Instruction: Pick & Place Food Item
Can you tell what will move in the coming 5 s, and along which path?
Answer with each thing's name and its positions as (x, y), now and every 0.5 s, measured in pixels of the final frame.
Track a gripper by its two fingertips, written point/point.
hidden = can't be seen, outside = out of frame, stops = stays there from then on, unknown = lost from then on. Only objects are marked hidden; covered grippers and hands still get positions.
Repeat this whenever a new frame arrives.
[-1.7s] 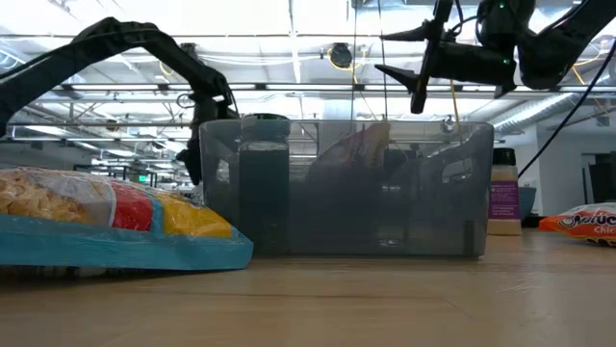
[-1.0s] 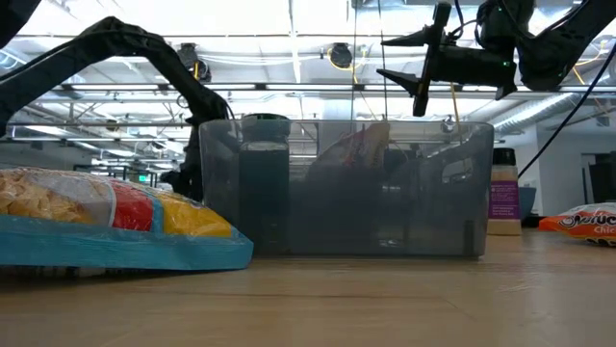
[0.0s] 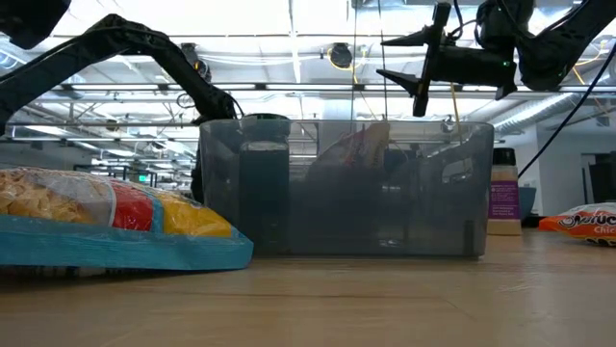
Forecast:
taco seasoning packet: hidden hidden hidden hidden hidden hidden hidden hidden hidden (229, 152) (235, 122)
robot's left gripper: (201, 213)/(204, 209) (222, 202)/(221, 198) (217, 201)/(213, 196) (215, 212)/(211, 207) (203, 213)/(199, 207) (202, 219)/(198, 212) (198, 218)/(197, 218) (207, 199)/(207, 199) (219, 184)/(219, 184) (228, 134)/(228, 134) (233, 90)/(233, 90)
robot's right gripper: (379, 45)/(375, 70) (377, 54)/(374, 78) (378, 51)/(374, 77) (379, 53)/(375, 78) (379, 52)/(375, 78) (380, 51)/(376, 77) (380, 51)/(376, 77) (380, 51)/(375, 77) (382, 48)/(377, 75) (382, 48)/(376, 75) (355, 44)/(355, 71)

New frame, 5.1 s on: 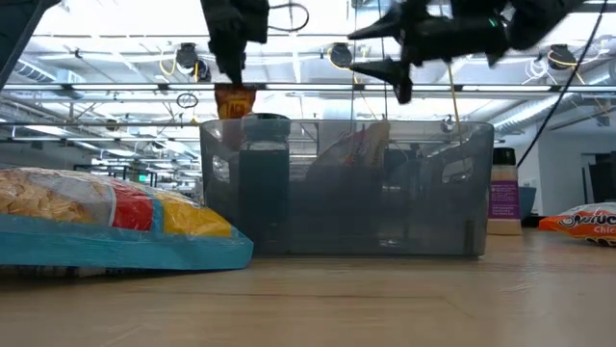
taco seasoning packet: (236, 117) (248, 93) (259, 67) (270, 55) (272, 56) (274, 58) (276, 56) (276, 54) (275, 51) (269, 48) (297, 6)
robot's left gripper: (235, 85)/(235, 85) (244, 60)/(244, 60) (262, 39)/(262, 39) (271, 16)/(271, 16) (271, 16)/(271, 16) (271, 19)/(271, 15) (263, 38)/(260, 20) (264, 35)/(261, 24) (259, 25)/(259, 25) (253, 21)/(252, 20) outside
robot's right gripper: (347, 41)/(348, 68) (298, 21)/(302, 44) (290, 20)/(294, 42) (279, 12)/(283, 35) (280, 16)/(282, 24) (281, 20)/(281, 20) (281, 16)/(281, 16) (281, 10)/(281, 10) (281, 10)/(281, 10) (313, 20)/(317, 38) (392, 26)/(392, 47)

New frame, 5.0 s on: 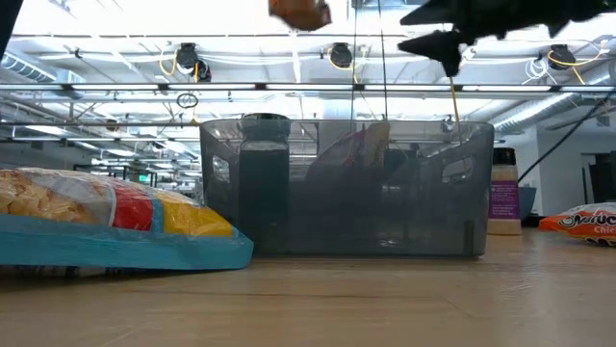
taco seasoning packet: (299, 3) (286, 20) (272, 38) (258, 55) (274, 100) (288, 121) (284, 133) (278, 156) (279, 164) (277, 164) (274, 163)
robot's left gripper: outside outside outside (250, 3)/(250, 2) (262, 51)/(262, 51) (274, 70)/(275, 70) (277, 73)/(277, 72) (261, 101)/(261, 101) (259, 110)/(260, 109) (258, 110)/(259, 110) (253, 107)/(253, 105)
robot's right gripper: (396, 24)/(395, 46) (409, 19)/(404, 44) (402, 25)/(400, 49) (387, 29)/(387, 54) (379, 22)/(379, 48) stops

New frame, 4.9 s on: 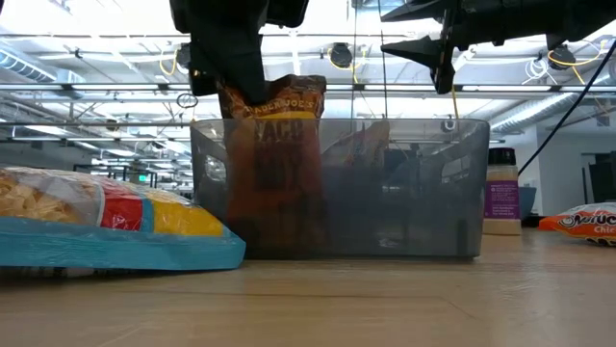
taco seasoning packet: (275, 163) (266, 163) (258, 163) stops
robot's left gripper: (255, 109)/(255, 107) (243, 97)/(243, 96) (248, 106)/(249, 101) (247, 63)/(248, 56) outside outside outside outside stops
robot's right gripper: (379, 23)/(380, 48) (380, 25)/(380, 50) (380, 26)/(380, 51) (380, 27)/(380, 52) (380, 30)/(381, 55) (378, 34)/(380, 58) (369, 40)/(371, 65) (368, 18)/(368, 44) outside/(369, 15) outside outside

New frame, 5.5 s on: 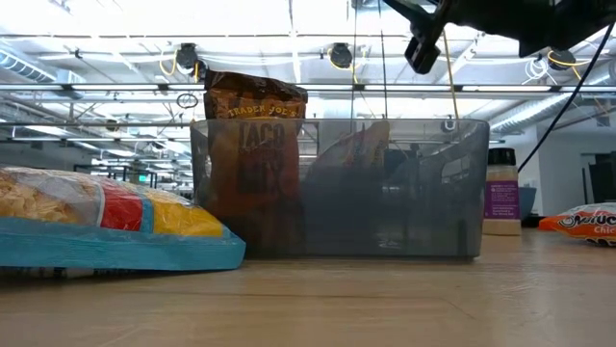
robot's right gripper: outside outside/(369, 13) outside/(367, 16) outside/(385, 6) outside (458, 12)/(460, 30) (478, 62)/(478, 77) (469, 76)/(471, 92) (477, 93)/(477, 113) (492, 127)/(495, 137) (488, 148)/(493, 158)

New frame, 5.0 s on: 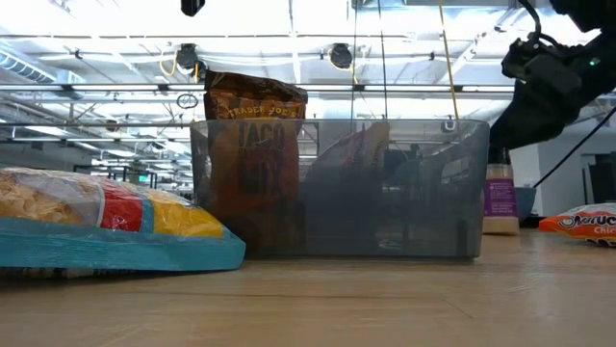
purple-labelled spice jar: (498, 192) (496, 192) (496, 192) (497, 193) (497, 193) (497, 193) (493, 193) (489, 193) (485, 193) (478, 193) (471, 193)
robot's right gripper: (488, 148)/(493, 158) (485, 149)/(489, 157) (487, 150)/(490, 158) (493, 143)/(493, 149) (484, 147)/(484, 150) (487, 160)/(487, 160) (493, 172)/(494, 174) (489, 168)/(490, 171) (488, 168)/(489, 170) (479, 158)/(480, 162) (481, 158)/(481, 161)

